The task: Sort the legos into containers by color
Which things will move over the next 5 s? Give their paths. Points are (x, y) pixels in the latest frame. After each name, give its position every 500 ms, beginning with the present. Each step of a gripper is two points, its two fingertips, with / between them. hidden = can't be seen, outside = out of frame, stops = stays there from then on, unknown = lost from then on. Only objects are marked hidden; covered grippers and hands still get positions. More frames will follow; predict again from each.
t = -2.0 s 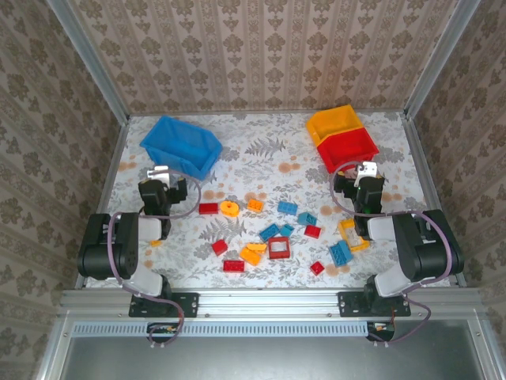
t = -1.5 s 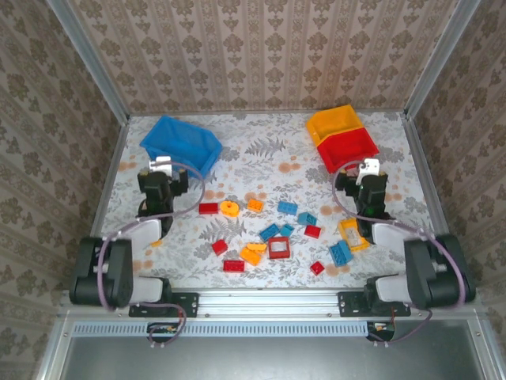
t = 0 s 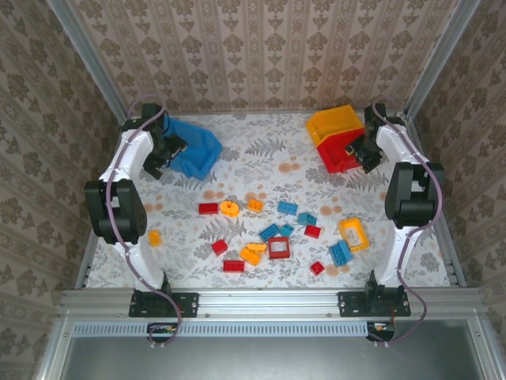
blue plastic bin: (182, 147) (184, 148) (186, 149) (192, 151) (207, 153) (228, 154) (232, 154) stops
yellow plastic bin: (335, 127) (321, 134) (306, 141) (293, 149) (287, 153) (279, 165) (275, 166) stops
red plastic bin: (348, 150) (341, 152) (334, 154) (325, 157) (320, 160) (315, 169) stops
robot's left gripper: (162, 174)/(180, 153) (168, 169)/(181, 155) (173, 165)/(180, 159) (171, 170)/(183, 164) (187, 165)/(190, 164) (208, 159)/(211, 159) (205, 161)/(214, 162) (191, 166)/(210, 159) (220, 214)/(234, 195) (226, 218)/(234, 200) (224, 212)/(229, 203)
robot's right gripper: (351, 156)/(362, 169) (354, 161)/(359, 166) (349, 160)/(352, 161) (340, 160)/(342, 161) (337, 162)/(339, 162) (329, 172)/(331, 173) (322, 170)/(332, 169) (320, 153)/(338, 156) (278, 197)/(297, 195) (279, 201)/(297, 198) (281, 208)/(299, 205)

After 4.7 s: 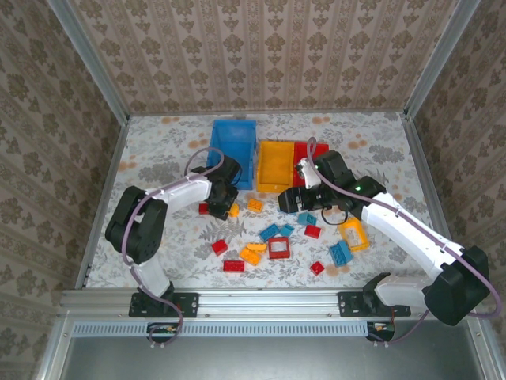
round orange lego: (229, 208) (228, 210) (232, 171) (236, 154) (239, 158) stops
red lego window frame: (278, 248) (278, 248) (278, 248) (278, 248) (278, 248) (278, 248) (278, 248) (278, 248) (278, 248) (280, 234) (278, 177)
robot's left gripper: (224, 215)/(230, 202) (221, 213)/(226, 204) (223, 172)/(230, 165) (230, 153)/(237, 148) (232, 158)/(243, 153) (226, 162)/(241, 156) (215, 154)/(233, 147) (201, 193)/(220, 188) (201, 209)/(219, 207) (201, 210)/(219, 208) (198, 199)/(216, 196)
robot's right gripper: (280, 203)/(298, 200) (283, 208)/(300, 205) (290, 200)/(308, 197) (287, 186)/(305, 184) (291, 187)/(310, 186) (305, 198)/(324, 199) (314, 201)/(332, 203) (297, 239)/(311, 236) (283, 248)/(293, 247) (290, 245)/(290, 245) (286, 174)/(287, 174)

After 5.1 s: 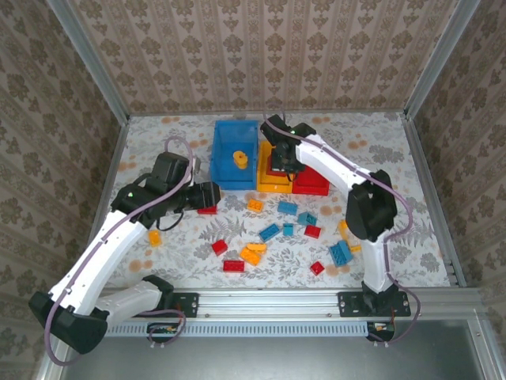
light blue rectangular brick: (287, 207) (287, 207) (287, 207) (287, 208) (288, 209) (294, 199) (303, 182) (313, 165) (313, 173) (314, 176) hidden
robot's left gripper: (198, 196)/(216, 194) (199, 196)/(217, 193) (199, 195)/(217, 193) (205, 197)/(222, 195) (207, 204)/(225, 202) (207, 204)/(225, 202) (223, 201)/(239, 199) (255, 165)/(273, 166) (270, 165)/(289, 171) (220, 174)/(240, 173) (152, 236)/(170, 220)
robot's right gripper: (286, 169)/(287, 169) (282, 169)/(283, 169) (279, 172)/(287, 172) (294, 170)/(306, 172) (284, 215)/(303, 207) (281, 211)/(296, 201) (284, 211)/(291, 207) (308, 161)/(316, 161) (306, 169)/(320, 171) (301, 153)/(316, 154) (253, 201)/(268, 196)

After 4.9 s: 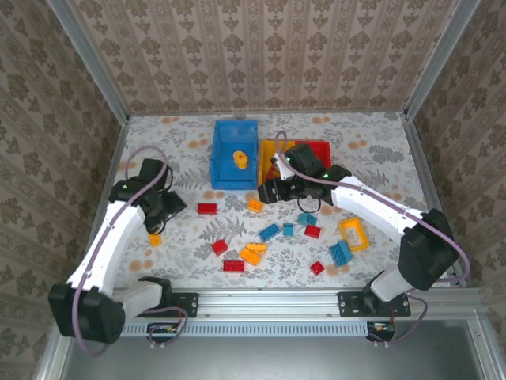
small orange brick: (154, 237) (156, 237) (159, 236) (176, 221) (202, 198) (228, 175) (240, 168) (243, 171) stops
robot's left gripper: (160, 223)/(178, 209) (145, 241)/(164, 225) (152, 238)/(163, 229) (163, 231)/(169, 227) (208, 156)/(215, 154) (232, 162)/(239, 161) (229, 170)/(244, 168) (210, 165)/(229, 159) (155, 216)/(174, 203) (151, 223)/(171, 210) (151, 223)/(171, 211)
robot's right gripper: (260, 195)/(276, 191) (244, 203)/(257, 197) (243, 203)/(256, 198) (247, 196)/(261, 192) (277, 159)/(294, 160) (285, 156)/(302, 158) (293, 161)/(311, 163) (257, 202)/(274, 192) (216, 220)/(231, 203) (206, 217)/(221, 200) (210, 218)/(216, 211)

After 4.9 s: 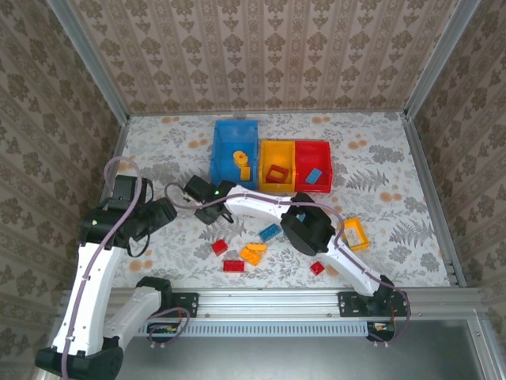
teal sloped brick: (307, 219) (307, 219) (307, 219) (307, 219) (307, 219) (307, 219) (307, 219) (307, 219) hidden (315, 218) (313, 187)
robot's left gripper: (148, 224)/(168, 212) (206, 183)/(226, 179) (241, 163)/(260, 162) (245, 166)/(264, 168) (253, 192)/(270, 199) (262, 202)/(278, 212) (285, 202)/(300, 212) (283, 204)/(299, 213) (247, 202)/(265, 206) (243, 202)/(261, 205) (249, 192)/(267, 195)
robot's right gripper: (206, 215)/(212, 208) (246, 171)/(254, 168) (274, 152)/(282, 153) (269, 153)/(284, 156) (292, 155)/(309, 157) (313, 222)/(337, 219) (356, 215)/(375, 223) (316, 219)/(338, 219) (302, 228)/(325, 221) (306, 218)/(319, 214) (308, 188)/(316, 187)

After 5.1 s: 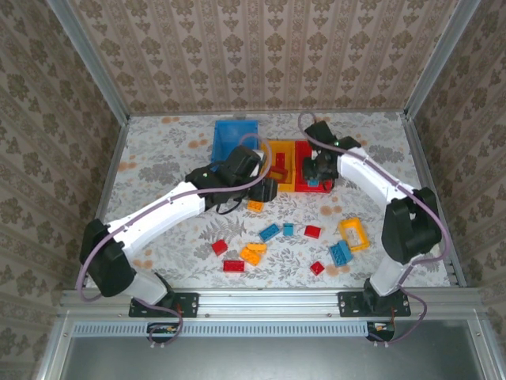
teal sloped brick: (313, 180) hidden hidden (304, 167) (304, 167) (304, 167) (304, 167) (304, 167) (304, 167) hidden hidden
orange lego window frame: (353, 234) (353, 234) (353, 234) (353, 234) (353, 234) (352, 230) (351, 223) (333, 207) (251, 158) (231, 160) (230, 161)
robot's left gripper: (254, 187)/(272, 189) (298, 175)/(315, 185) (303, 183)/(318, 195) (335, 212)/(348, 218) (334, 228)/(351, 227) (334, 236)/(347, 233) (347, 228)/(347, 228) (331, 209)/(331, 209) (241, 157)/(241, 157) (221, 154)/(221, 154) (220, 156)/(220, 156)
robot's right gripper: (309, 175)/(317, 175) (307, 161)/(314, 163) (305, 153)/(318, 158) (362, 148)/(379, 156) (387, 177)/(406, 187) (383, 190)/(402, 199) (380, 196)/(398, 206) (375, 197)/(393, 205) (320, 186)/(337, 188) (291, 177)/(307, 178) (290, 177)/(306, 178)

